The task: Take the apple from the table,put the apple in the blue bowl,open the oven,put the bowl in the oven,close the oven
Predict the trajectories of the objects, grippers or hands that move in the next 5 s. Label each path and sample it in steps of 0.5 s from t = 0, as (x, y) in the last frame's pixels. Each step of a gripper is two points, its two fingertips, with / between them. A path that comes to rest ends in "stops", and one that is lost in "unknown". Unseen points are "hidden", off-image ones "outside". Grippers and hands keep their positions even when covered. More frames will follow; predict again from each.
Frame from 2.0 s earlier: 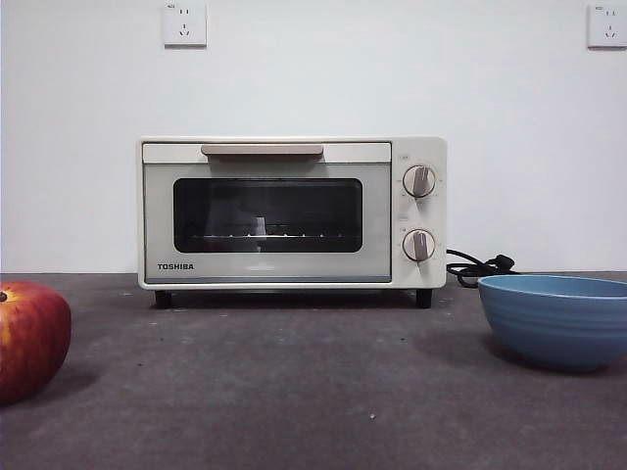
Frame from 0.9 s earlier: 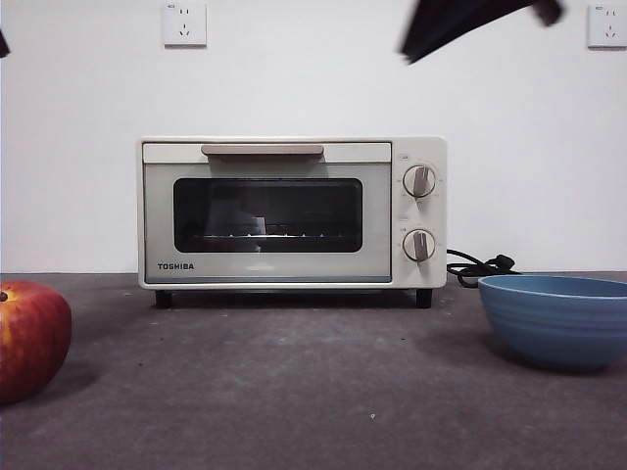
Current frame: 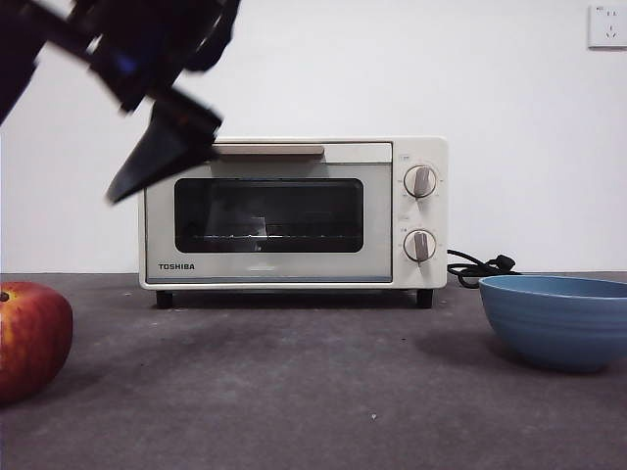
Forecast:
red apple: (8, 343) (7, 343) (81, 258) (285, 58) (477, 68) (548, 241) (559, 276) (568, 305) (562, 309) stops
left gripper: outside outside outside outside outside outside outside outside (164, 66)/(168, 62) (238, 128)/(242, 125) (243, 150)/(248, 147)
right gripper: (0, 137)/(110, 202) (0, 262)/(61, 309) (61, 247)/(128, 267) (234, 70)/(328, 64) (433, 80)/(520, 74) (503, 249)/(593, 244) (505, 275)/(598, 274) (517, 208)/(599, 219) (554, 63)/(618, 84) outside outside

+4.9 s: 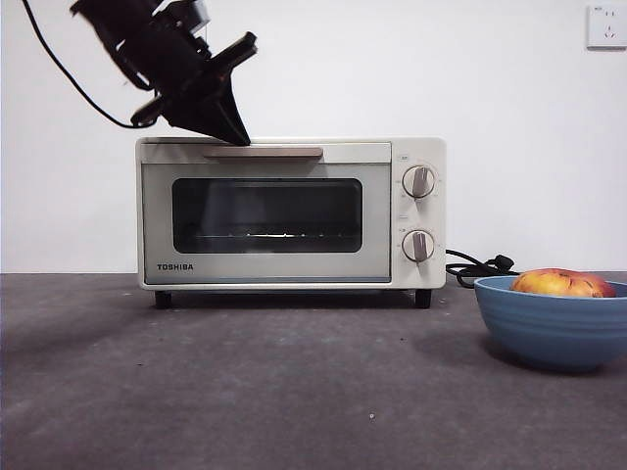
red apple: (562, 309) (562, 309) (562, 309) (562, 309) (562, 309) (562, 309) (562, 308) (454, 189) (348, 175) (322, 197) (326, 202)
blue bowl: (561, 323) (561, 323) (561, 323) (561, 323) (561, 323) (561, 323) (565, 323) (445, 204) (340, 188) (316, 208) (320, 213)
oven door with glass window: (267, 212) (261, 219) (255, 265) (253, 286) (253, 292) stops
left gripper: (244, 146)/(249, 143) (238, 168)/(243, 164) (204, 282)/(210, 278) (187, 319)/(194, 314) (145, 194)/(156, 188) (49, 89)/(65, 80) (47, 90)/(63, 80) (46, 90)/(63, 80) (46, 90)/(63, 80) (46, 90)/(63, 80) (41, 92)/(57, 83)
right gripper: outside outside outside outside outside (605, 250)/(625, 257) (623, 293)/(625, 297) (508, 199)/(511, 205) (394, 186)/(397, 191) (364, 207)/(369, 211) (363, 213)/(367, 217)

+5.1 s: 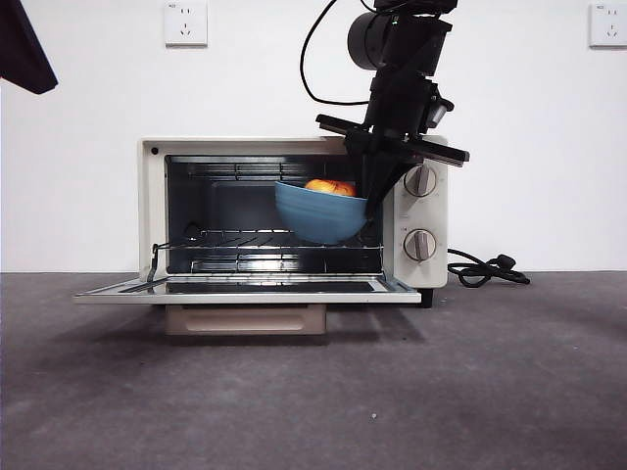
red apple: (328, 202) (311, 205) (315, 204) (315, 204) (315, 204) (315, 204) (315, 204) (315, 204) (316, 201) (316, 194) (316, 188)
blue bowl: (321, 213) (310, 215) (312, 216) (312, 216) (312, 216) (312, 216) (312, 216) (312, 216) (313, 213) (314, 205) (315, 199)
oven door with glass window: (253, 292) (253, 292) (253, 292) (253, 292) (253, 292) (253, 292) (253, 292) (253, 292) (254, 282) (257, 256) (262, 228)
left gripper: (39, 93)/(56, 83) (36, 94)/(53, 85) (36, 94)/(53, 85) (46, 102)/(62, 93) (55, 156)/(66, 148) (76, 247)/(84, 240) (70, 319)/(79, 313) (71, 342)/(79, 336) (98, 326)/(104, 321) (121, 290)/(125, 287) (147, 233)/(151, 230)
right gripper: (363, 213)/(367, 217) (342, 209)/(379, 224) (342, 148)/(378, 162) (332, 86)/(371, 101) outside outside outside outside outside outside outside

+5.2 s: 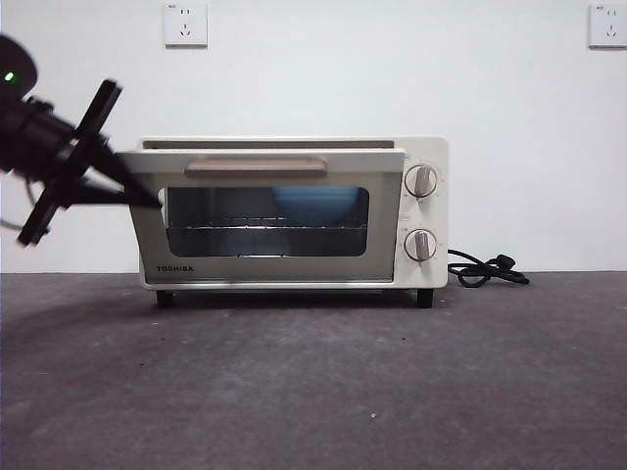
left gripper: (158, 208)/(162, 205) (175, 156)/(178, 152) (190, 142)/(193, 138) (200, 68)/(203, 64) outside outside outside outside outside outside outside

